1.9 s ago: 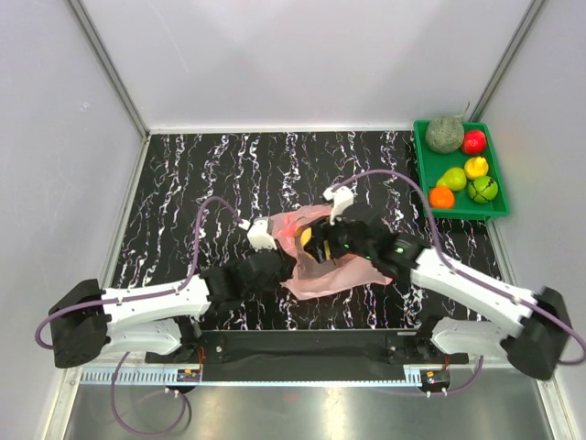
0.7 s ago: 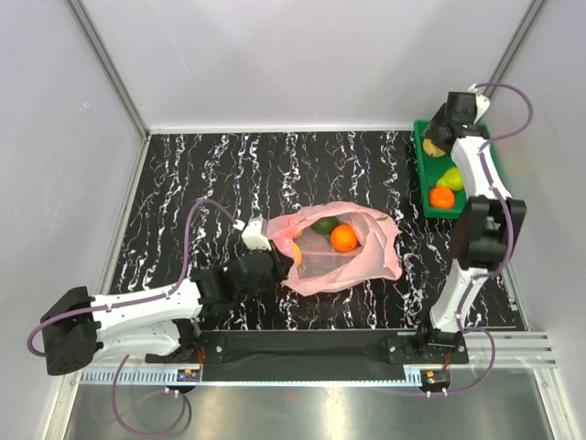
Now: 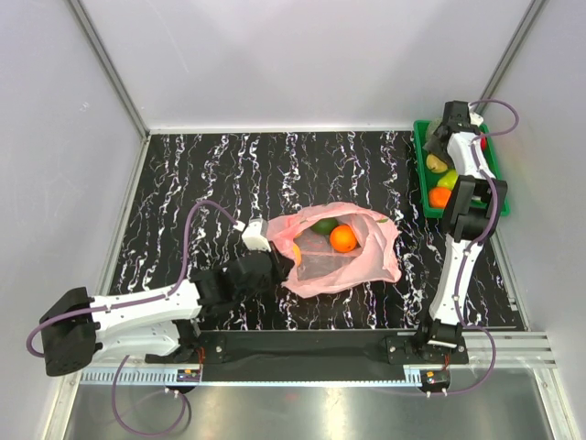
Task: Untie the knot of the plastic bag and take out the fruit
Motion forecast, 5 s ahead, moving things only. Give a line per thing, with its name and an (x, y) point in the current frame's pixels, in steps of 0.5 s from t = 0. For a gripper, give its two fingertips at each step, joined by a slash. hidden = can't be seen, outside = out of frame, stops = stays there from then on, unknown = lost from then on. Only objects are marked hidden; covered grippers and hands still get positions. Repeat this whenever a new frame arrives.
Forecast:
orange: (343, 238) (343, 238) (345, 240) (345, 240) hidden hidden (349, 233) (342, 230) (322, 242) (406, 150) (446, 152)
dark green avocado: (324, 225) (324, 225) (324, 225) (324, 225) (326, 225) hidden (333, 222) (330, 223) hidden (331, 240) (331, 240)
yellow-orange round fruit: (290, 254) (290, 254) (290, 254) (290, 254) (293, 254) (300, 253) stops
robot's left gripper: (293, 261)/(293, 261) (292, 262)/(292, 262) (293, 261)/(293, 261) (295, 262)/(295, 262) (299, 264)/(299, 264) (303, 264)/(303, 264) (303, 264)/(303, 264) (304, 263)/(304, 263) (304, 256)/(304, 256) (301, 259)/(301, 259) (306, 266)/(306, 266)
robot's right gripper: (432, 154)/(449, 166) (427, 147)/(452, 164) (342, 196)/(366, 189) (320, 238)/(329, 234) (340, 252)/(356, 246) (339, 242)/(368, 232) (351, 229)/(376, 224) (327, 228)/(350, 223) (311, 246)/(327, 236) (398, 138)/(424, 148) (445, 146)/(463, 159)

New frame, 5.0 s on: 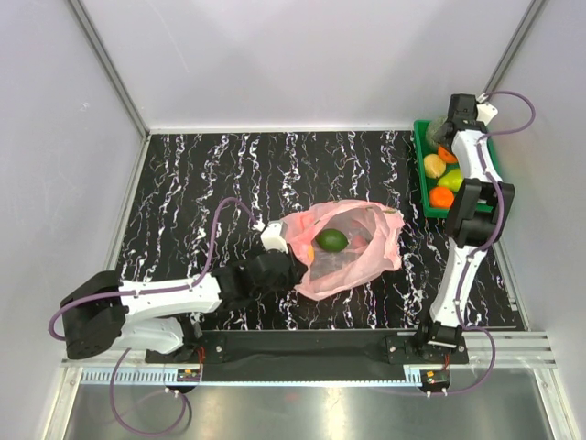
pink plastic bag: (342, 247) (343, 248) (340, 249) (337, 251) (334, 250) (327, 246) (326, 242) (323, 240) (324, 238) (328, 234) (329, 234)
orange: (449, 152) (454, 160) hidden (456, 161) (456, 161) (456, 161) (456, 161) (456, 161) (456, 161) (456, 161) hidden
dark green avocado: (331, 240) (331, 241) (332, 242) (332, 243) (330, 243) (320, 240) (314, 235) (311, 234) (314, 229) (317, 220) hidden
yellow-orange round fruit: (302, 253) (302, 253) (302, 254) (302, 255) (300, 254) (297, 252) (295, 252) (293, 251) (291, 250) stops
robot's left gripper: (306, 266)/(306, 266) (305, 265)/(305, 265) (302, 268)/(302, 268) (302, 269)/(302, 269) (298, 266)/(298, 266) (298, 266)/(298, 266) (298, 266)/(298, 266) (298, 266)/(298, 266) (292, 259)/(292, 259) (291, 253)/(291, 253) (290, 253)/(290, 253)
robot's right gripper: (445, 144)/(463, 158) (445, 145)/(467, 162) (356, 157)/(382, 152) (313, 243)/(336, 231) (324, 250)/(351, 239) (311, 247)/(334, 231) (301, 241)/(323, 225) (297, 241)/(318, 225) (302, 234)/(320, 223) (317, 218)/(338, 206) (425, 138)/(449, 151)

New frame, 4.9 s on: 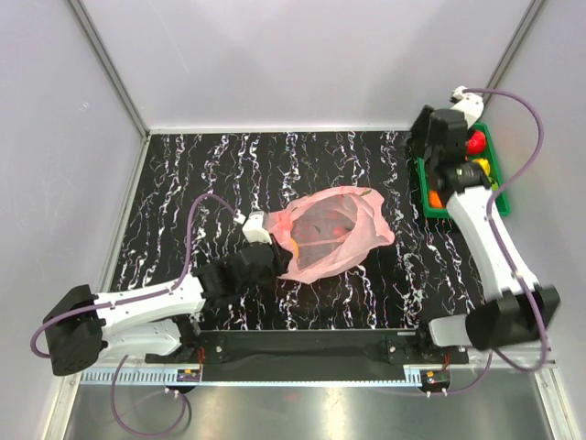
pink plastic bag: (330, 234) (328, 236) (327, 237) (326, 238) (318, 245) (309, 255) (303, 259) (295, 258) (289, 256) (286, 256) (280, 249)
yellow-orange round fruit: (287, 248) (287, 248) (287, 248) (287, 249) (285, 251) (281, 254) (274, 256) (270, 259) hidden hidden (259, 252)
robot's left gripper: (291, 253)/(291, 253) (289, 256)/(289, 256) (289, 257)/(289, 257) (289, 258)/(289, 258) (284, 265)/(284, 265) (275, 270)/(275, 270) (264, 271)/(264, 271) (257, 270)/(257, 270) (257, 271)/(257, 271) (253, 274)/(253, 274) (257, 271)/(257, 271)
robot's right gripper: (415, 133)/(440, 145) (448, 174)/(465, 190) (445, 174)/(465, 193) (457, 140)/(480, 163) (333, 191)/(355, 183) (299, 232)/(302, 229) (280, 262)/(290, 253) (267, 258)/(290, 240) (254, 265)/(274, 246) (248, 269)/(264, 252) (255, 259)/(256, 258)

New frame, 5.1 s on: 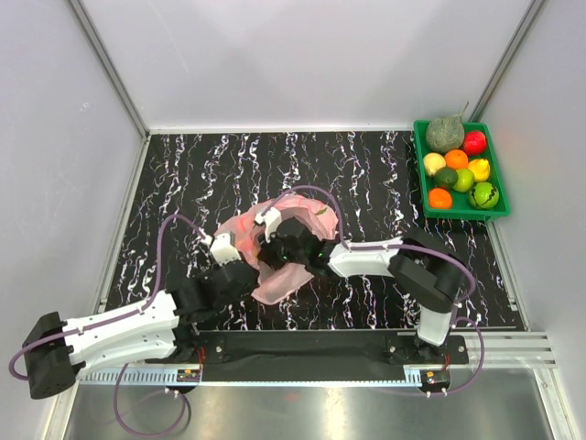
pink plastic bag: (279, 247) (287, 247) (300, 250) (310, 248) (317, 238) (310, 230) (313, 232) (313, 233) (315, 232) (317, 231) (320, 230)
yellow-orange round fruit: (259, 252) (247, 253) (265, 251) (278, 250) (282, 250) (274, 246) (285, 247) (291, 245) (339, 203) (437, 137) (459, 149)
red peach: hidden (250, 231) (283, 237) (300, 241) hidden hidden (281, 231) (295, 223) stops
robot's left gripper: (257, 271)/(257, 271) (246, 266)/(246, 266) (237, 267)/(237, 267) (255, 265)/(255, 265) (266, 265)/(266, 265) (267, 265)/(267, 265) (266, 265)/(266, 265) (268, 264)/(268, 264) (268, 265)/(268, 265) (272, 265)/(272, 265) (277, 261)/(277, 261)
robot's right gripper: (259, 256)/(259, 255) (311, 244)/(311, 244) (344, 241)/(344, 241) (294, 258)/(312, 246) (272, 250)/(296, 233) (269, 247)/(292, 232) (274, 247)/(296, 233) (283, 266)/(301, 250) (320, 204)/(348, 193) (439, 136)/(463, 150) (453, 141)/(473, 156)

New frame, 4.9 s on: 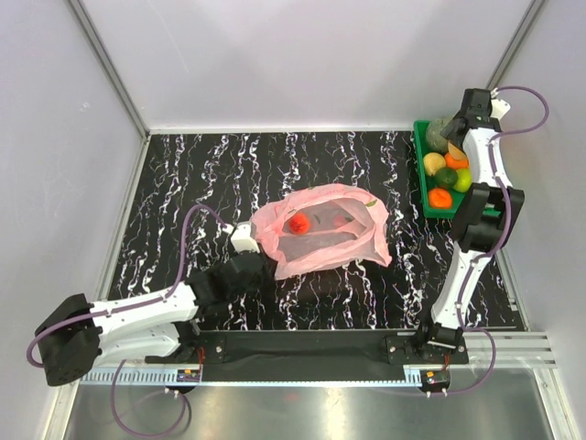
red peach: (299, 223) (299, 224) (299, 225) (300, 225) (300, 225) (301, 225) (296, 228) (292, 222) (294, 221) (303, 253) (367, 230)
robot's right gripper: (452, 139)/(472, 155) (449, 145)/(472, 161) (442, 111)/(470, 129) (327, 215)/(350, 204) (299, 240)/(323, 225) (304, 243)/(330, 231) (288, 231)/(313, 219) (286, 219)/(303, 211) (287, 223)/(300, 217) (290, 252)/(301, 242) (355, 178)/(374, 173)

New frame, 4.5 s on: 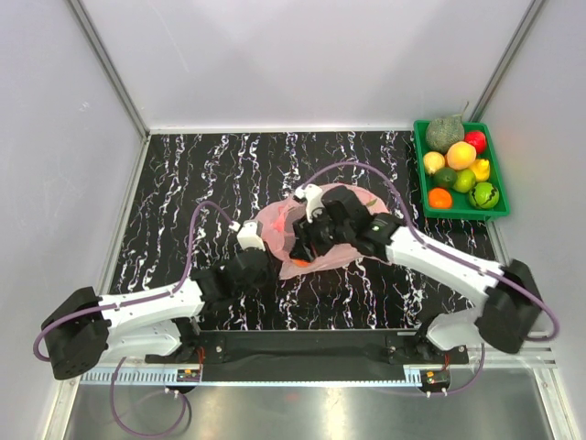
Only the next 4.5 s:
red peach: (303, 255) (371, 228) (439, 202) (469, 194) (465, 201) hidden (464, 203) stops
robot's left gripper: (282, 262)/(282, 262) (280, 263)/(280, 263) (281, 262)/(281, 262) (281, 262)/(281, 262) (279, 262)/(279, 262) (280, 256)/(280, 256) (266, 246)/(294, 248) (257, 229)/(280, 239) (248, 235)/(266, 252) (245, 234)/(264, 252)
robot's right gripper: (292, 253)/(303, 243) (367, 167)/(386, 165) (466, 176)/(479, 187) (474, 181)/(487, 197) (460, 168)/(480, 190) (405, 156)/(421, 168) (385, 217)/(400, 216) (388, 230)/(407, 229) (400, 226)/(423, 229) (403, 225)/(426, 228)

